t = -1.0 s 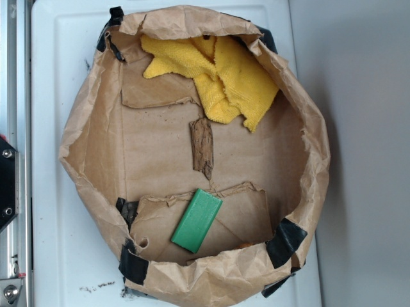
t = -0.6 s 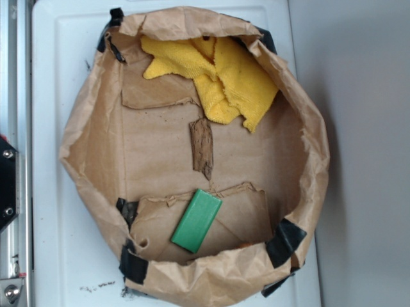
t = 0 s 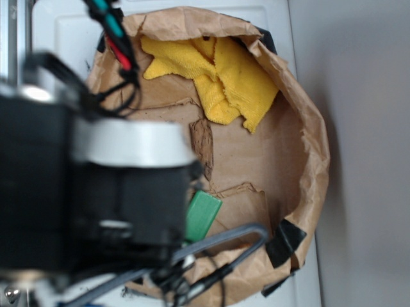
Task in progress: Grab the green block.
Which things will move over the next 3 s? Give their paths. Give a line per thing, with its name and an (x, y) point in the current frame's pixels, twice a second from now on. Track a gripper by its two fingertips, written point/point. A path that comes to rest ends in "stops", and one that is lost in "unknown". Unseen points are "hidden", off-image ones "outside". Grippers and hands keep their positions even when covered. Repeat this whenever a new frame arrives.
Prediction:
green block: (197, 221) (197, 221) (197, 221) (197, 221) hidden hidden (168, 223)
orange-brown textured object: (242, 254) (242, 254) (242, 254) (242, 254) hidden hidden (250, 244)
robot gripper: (163, 163)/(163, 214) (192, 157)/(192, 207) (210, 141)/(210, 189) (214, 161)/(210, 208) (228, 208)/(215, 249) (225, 217)/(214, 251) (211, 201)/(206, 233)

